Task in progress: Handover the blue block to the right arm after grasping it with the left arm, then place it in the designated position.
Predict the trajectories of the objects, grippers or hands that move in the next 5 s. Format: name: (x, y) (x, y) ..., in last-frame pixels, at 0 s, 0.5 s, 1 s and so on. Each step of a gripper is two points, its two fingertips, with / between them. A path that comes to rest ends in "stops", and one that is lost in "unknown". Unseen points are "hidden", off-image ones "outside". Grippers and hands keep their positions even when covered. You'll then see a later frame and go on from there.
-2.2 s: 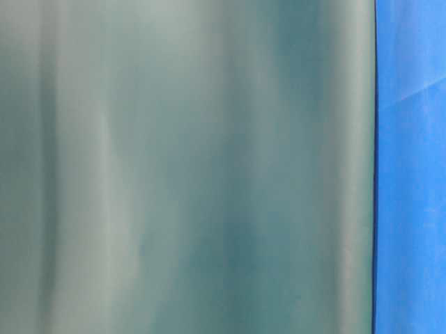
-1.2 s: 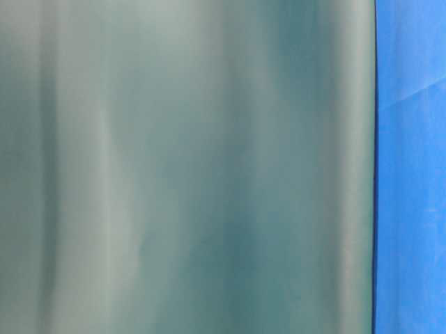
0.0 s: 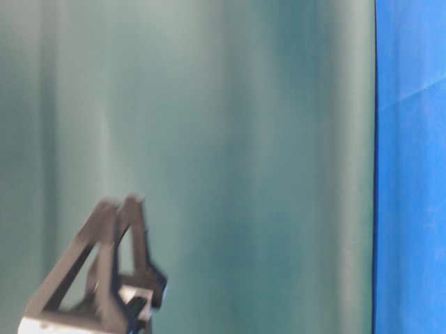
left gripper: (109, 202)/(134, 198) (182, 143)/(197, 148) (217, 160)/(222, 162) (252, 178)/(247, 175) (261, 182)/(257, 179) (271, 186)/(266, 182) (281, 189)/(276, 185) outside outside outside outside

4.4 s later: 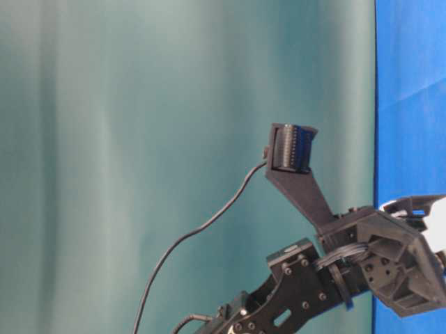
blue block: hidden hidden hidden (370, 225) (250, 236) (229, 239) (228, 238) (190, 241) (142, 244) (95, 247) (86, 249)
left gripper: outside outside outside (407, 229)/(397, 227) (282, 241)/(273, 237) (259, 243)/(252, 239) (258, 241)/(251, 238) (213, 238)/(215, 234) (157, 235)/(171, 230) (100, 232)/(126, 226) (89, 233)/(118, 227)

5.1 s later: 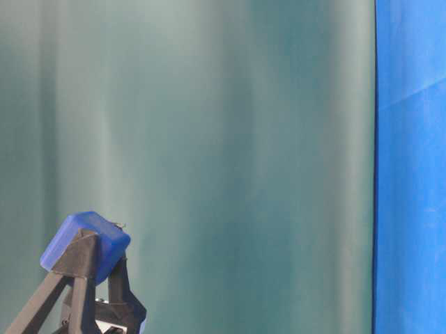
blue block: (86, 249) (85, 250) (85, 250) (87, 253) (84, 257) (84, 258) (83, 258) (84, 259) (79, 259) stops
left gripper: (89, 233)/(118, 227) (88, 233)/(117, 227) (89, 233)/(117, 227) (91, 237)/(119, 230) (88, 241)/(116, 234) (87, 242)/(116, 235) (86, 242)/(116, 235) (87, 242)/(116, 235) (84, 244)/(114, 237) (86, 244)/(116, 237) (82, 245)/(114, 238)
right gripper: outside outside (130, 1)/(62, 15) (125, 1)/(57, 15) (124, 1)/(56, 15) (125, 9)/(58, 23) (116, 121)/(43, 133) (123, 229)/(49, 237) (119, 276)/(40, 282) stops

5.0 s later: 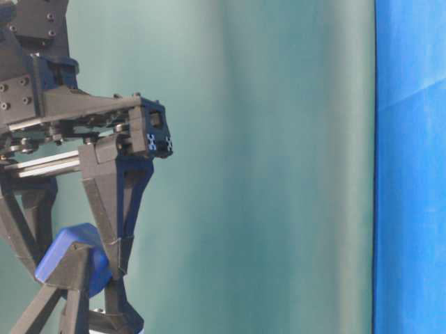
blue block: (79, 261) (75, 258) (69, 221) (60, 159) (60, 132) (72, 122) (85, 116) (88, 116) (117, 100) (148, 84) (161, 76)
left gripper: (82, 245)/(114, 238) (86, 253)/(119, 243) (82, 274)/(119, 258) (73, 292)/(111, 272) (74, 293)/(111, 273) stops
right gripper: (119, 277)/(41, 281) (117, 276)/(41, 280) (110, 236)/(40, 244) (96, 168)/(33, 182) (77, 143)/(38, 148) (68, 135)/(65, 126) (77, 131)/(82, 118) (79, 130)/(84, 118) (113, 114)/(114, 104) (148, 98)/(145, 89) (164, 89)/(158, 82)

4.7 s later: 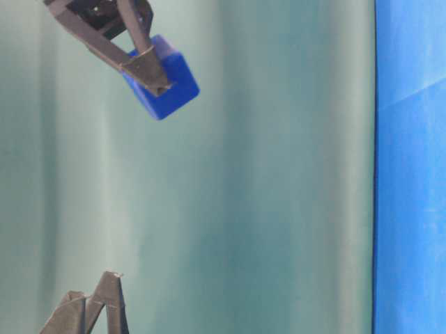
blue block: (160, 77) (162, 74) (220, 98) (328, 141) (437, 181) (445, 191) hidden hidden hidden hidden hidden
right gripper: (162, 91)/(157, 83) (165, 88)/(159, 82) (231, 111)/(218, 105) (349, 155)/(327, 149) (445, 195)/(435, 187) (445, 206)/(445, 198) outside outside outside (201, 115)/(190, 120) (115, 53)/(136, 62)

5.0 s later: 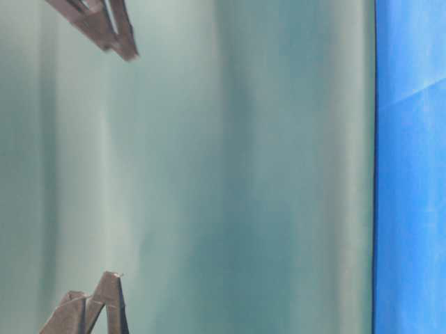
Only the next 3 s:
right gripper: (109, 48)/(132, 57) (98, 49)/(122, 61) (87, 49)/(112, 65) (86, 51)/(110, 68) stops

